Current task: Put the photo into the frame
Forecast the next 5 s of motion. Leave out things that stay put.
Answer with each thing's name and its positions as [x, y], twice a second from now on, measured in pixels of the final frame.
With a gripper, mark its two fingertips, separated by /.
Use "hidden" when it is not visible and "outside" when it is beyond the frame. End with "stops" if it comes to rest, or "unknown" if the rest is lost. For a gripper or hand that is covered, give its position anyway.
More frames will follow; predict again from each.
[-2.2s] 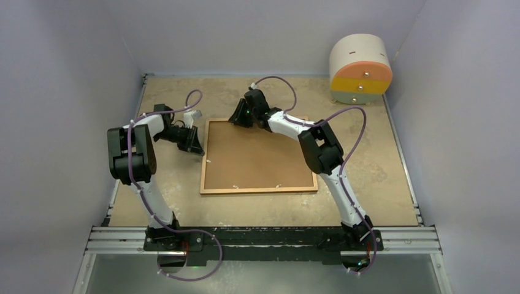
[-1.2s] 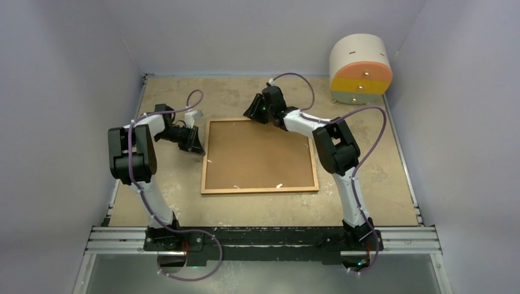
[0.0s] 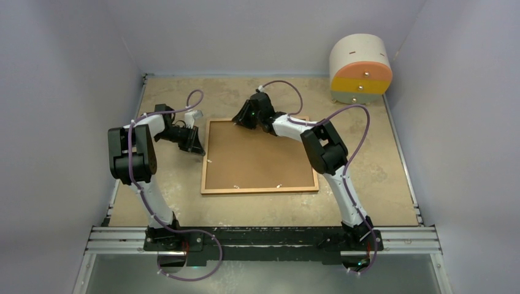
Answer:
wooden picture frame: [258, 154] [259, 153] [259, 152] [259, 152] [259, 152] [256, 154] [244, 162] [251, 167] [253, 166] [260, 159] [261, 158]
robot's left gripper: [205, 153]/[206, 153] [205, 153]/[206, 153] [203, 154]/[205, 155] [201, 108]/[211, 113] [217, 111]/[223, 114] [215, 118]/[218, 120] [201, 149]/[204, 152] [200, 160]/[205, 165] [208, 160]/[212, 162] [219, 142]/[224, 144] [215, 163]/[218, 165]
robot's right gripper: [234, 120]/[237, 122] [233, 120]/[236, 122] [233, 120]/[239, 125] [279, 129]/[295, 139] [287, 175]/[302, 186] [283, 177]/[298, 187] [275, 140]/[289, 149] [271, 126]/[286, 132] [272, 158]/[286, 161] [247, 170]/[260, 171] [226, 167]/[235, 166]

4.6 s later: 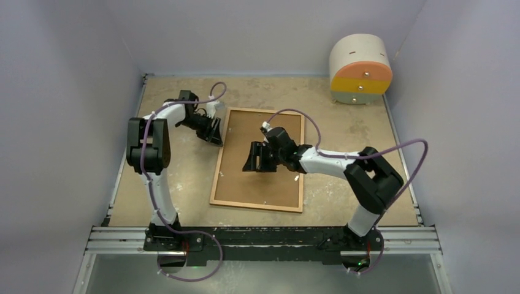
robot's left gripper: [218, 142]/[223, 144] [216, 163]/[219, 165] stops
robot's right gripper: [243, 169]/[255, 170] [225, 168]/[234, 168] [216, 174]/[223, 172] [216, 175]/[222, 173] [216, 175]/[221, 174] [218, 173]/[223, 171] [219, 171]/[224, 169] [216, 174]/[221, 173] [230, 150]/[237, 150] [231, 129]/[238, 130] [224, 128]/[230, 129]

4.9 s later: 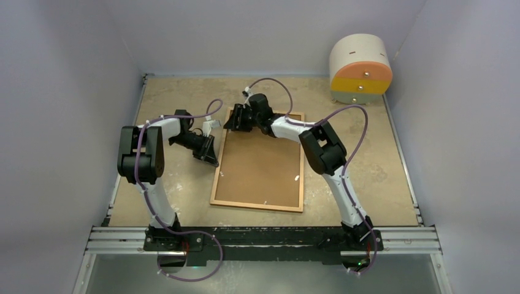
wooden picture frame: [261, 158] [261, 158] [261, 158] [261, 158] [261, 158] [256, 145] [231, 144] [198, 140] [198, 139] [212, 153] [214, 164]
robot's left gripper: [218, 164]/[219, 164] [218, 164]/[219, 164] [215, 162]/[217, 162] [171, 144]/[182, 148] [164, 158]/[175, 163] [162, 165]/[175, 170] [155, 156]/[168, 161] [152, 138]/[165, 144] [171, 121]/[183, 129] [170, 153]/[181, 159] [159, 164]/[168, 169]
robot's right gripper: [224, 128]/[231, 129] [223, 128]/[229, 129] [227, 125]/[238, 126] [209, 156]/[223, 152] [218, 156]/[226, 153] [218, 154]/[218, 154] [190, 121]/[190, 121] [207, 109]/[207, 109] [211, 110]/[221, 118] [245, 119]/[252, 130] [251, 138]/[257, 149]

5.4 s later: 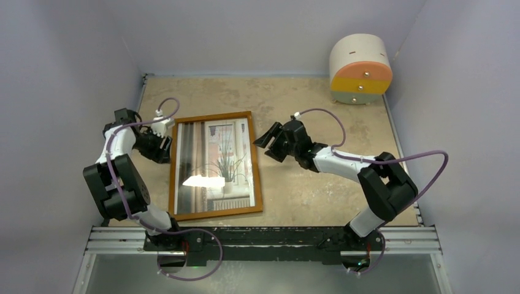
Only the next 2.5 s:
robot's left gripper: [160, 155]/[170, 161] [166, 137]/[184, 147] [178, 146]/[196, 153] [177, 141]/[197, 148] [187, 136]/[207, 144] [188, 134]/[209, 142]
robot's right gripper: [255, 142]/[265, 151] [288, 132]/[310, 139] [336, 148]/[358, 156] [344, 138]/[365, 147] [334, 146]/[356, 151] [337, 132]/[359, 138]

